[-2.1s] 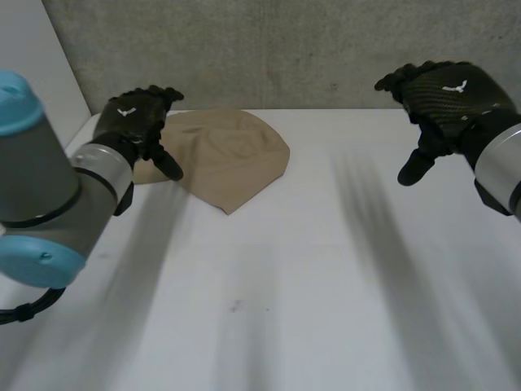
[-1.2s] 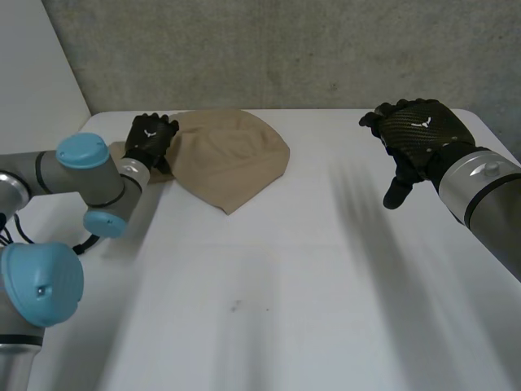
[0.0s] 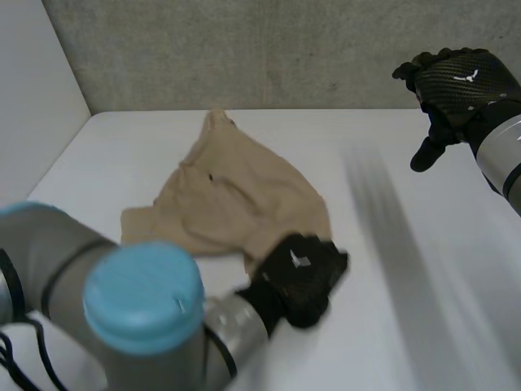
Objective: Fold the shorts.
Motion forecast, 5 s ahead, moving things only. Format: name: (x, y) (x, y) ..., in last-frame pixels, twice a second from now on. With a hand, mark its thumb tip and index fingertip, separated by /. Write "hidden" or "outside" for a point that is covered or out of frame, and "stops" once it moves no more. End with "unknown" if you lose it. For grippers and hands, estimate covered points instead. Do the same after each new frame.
khaki shorts: (240, 204) (257, 246) (257, 246) (258, 241) (260, 227) (260, 178) (275, 207) (293, 257) (292, 182) (290, 152) (291, 223)
left black robot hand: (319, 314)/(344, 261) (284, 288)/(299, 233) (176, 237)/(179, 195) (157, 251)/(156, 217) (147, 222)/(148, 202) (169, 142)/(173, 123) (195, 187)/(203, 160) (220, 265)/(233, 230) (209, 190)/(220, 151) (198, 169)/(208, 109) (189, 262)/(200, 168)
right black robot hand: (416, 166)/(396, 75) (406, 183)/(385, 98) (356, 198)/(328, 123) (308, 171)/(282, 111) (296, 144)/(284, 112) (331, 166)/(314, 130) (319, 202)/(294, 165) (292, 238)/(259, 204) (323, 159)/(297, 116) (356, 138)/(340, 78) (372, 245)/(356, 162)

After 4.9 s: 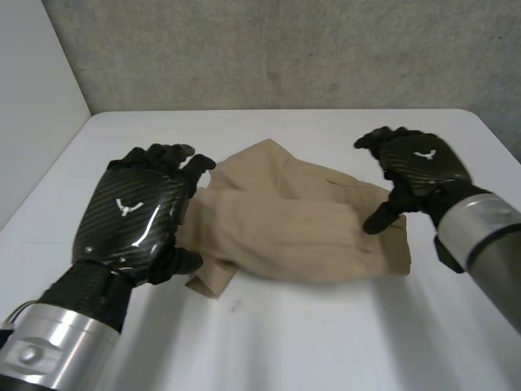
khaki shorts: (293, 220) (285, 237) (285, 237) (289, 235) (293, 233) (298, 232) (298, 233) (298, 234) (295, 229) (291, 223) (294, 132)
left black robot hand: (199, 261)/(212, 165) (152, 262)/(152, 183) (156, 283)/(169, 224) (168, 280)/(178, 238) (179, 278)/(186, 252) (200, 270)/(206, 253) (204, 289)/(215, 257) (200, 296)/(215, 258) (197, 253)/(202, 228) (194, 234)/(194, 217) outside
right black robot hand: (369, 227)/(357, 145) (384, 315)/(350, 228) (376, 342)/(342, 277) (380, 323)/(351, 267) (383, 304)/(360, 257) (385, 295)/(367, 254) (383, 299)/(367, 258) (383, 300)/(366, 258) (391, 308)/(370, 253) (396, 280)/(381, 242) outside

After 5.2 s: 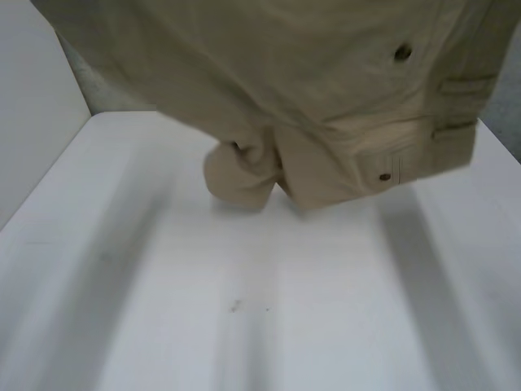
khaki shorts: (297, 73) (283, 191) (261, 75) (263, 206) (261, 258) (269, 272) (280, 276) (291, 280) (295, 273) (302, 247) (303, 242)
left black robot hand: outside (151, 110)/(149, 88) outside (150, 265)/(151, 247) (144, 338)/(153, 311) (148, 339)/(155, 312) (154, 321)/(158, 297) (161, 304)/(161, 282) (173, 269)/(174, 249) (207, 187)/(210, 162) (221, 193)/(232, 132)
right black robot hand: outside (405, 149)/(391, 122) outside (389, 240)/(371, 201) (455, 331)/(415, 281) (467, 350)/(427, 301) (467, 351)/(431, 305) (466, 352)/(435, 309) (451, 304)/(424, 270) (412, 216)/(399, 188) (415, 210)/(397, 154)

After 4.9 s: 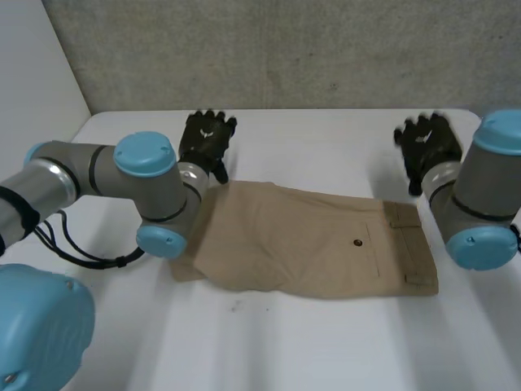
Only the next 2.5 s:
khaki shorts: (303, 242) (303, 242) (301, 241) (348, 251) (307, 247) (300, 262)
left black robot hand: (224, 180)/(234, 122) (210, 246)/(227, 172) (199, 272)/(212, 197) (197, 270)/(210, 194) (201, 258)/(212, 180) (239, 232)/(252, 152)
right black robot hand: (415, 191)/(398, 137) (412, 283)/(394, 225) (416, 281)/(410, 257) (454, 270)/(440, 246) (276, 277)/(241, 234) (305, 231)/(281, 152)

